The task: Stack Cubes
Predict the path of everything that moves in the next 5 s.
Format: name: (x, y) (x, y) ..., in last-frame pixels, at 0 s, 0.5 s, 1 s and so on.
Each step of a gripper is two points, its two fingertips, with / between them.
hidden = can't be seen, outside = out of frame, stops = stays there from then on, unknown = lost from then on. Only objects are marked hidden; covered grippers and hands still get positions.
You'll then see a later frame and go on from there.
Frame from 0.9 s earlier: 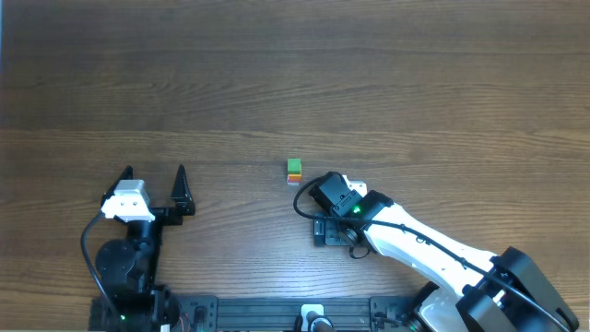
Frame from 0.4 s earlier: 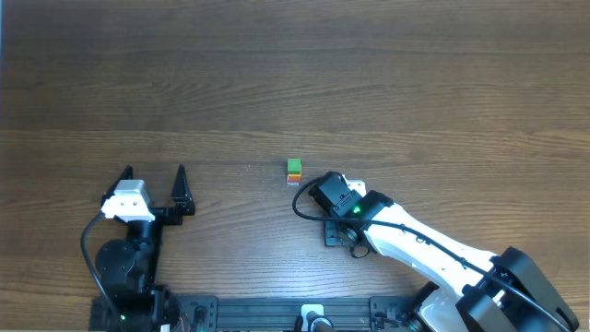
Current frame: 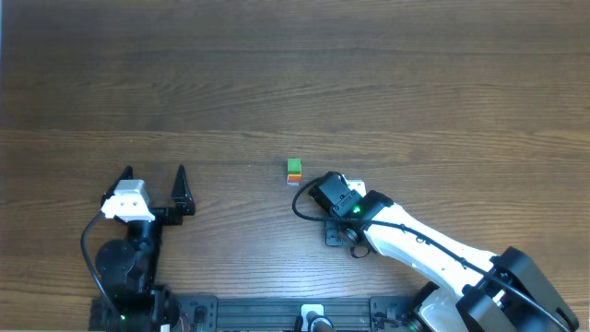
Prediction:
robot's right gripper: (337, 231)/(352, 230) (340, 230)/(349, 230) (334, 211)/(339, 211) (296, 158)/(302, 158) (291, 160)/(297, 160) (289, 159)/(295, 159) (288, 160)/(295, 160) (269, 161)/(314, 160) (285, 104)/(331, 101) (392, 64)/(445, 69) (417, 124)/(471, 128)

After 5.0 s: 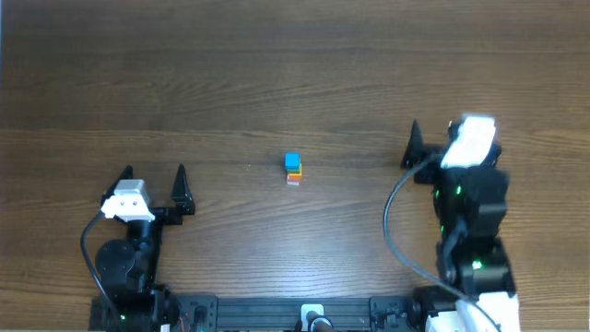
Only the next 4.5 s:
robot's right gripper: (417, 124)/(471, 128) (411, 158)/(465, 157) (406, 168)/(458, 165) stops

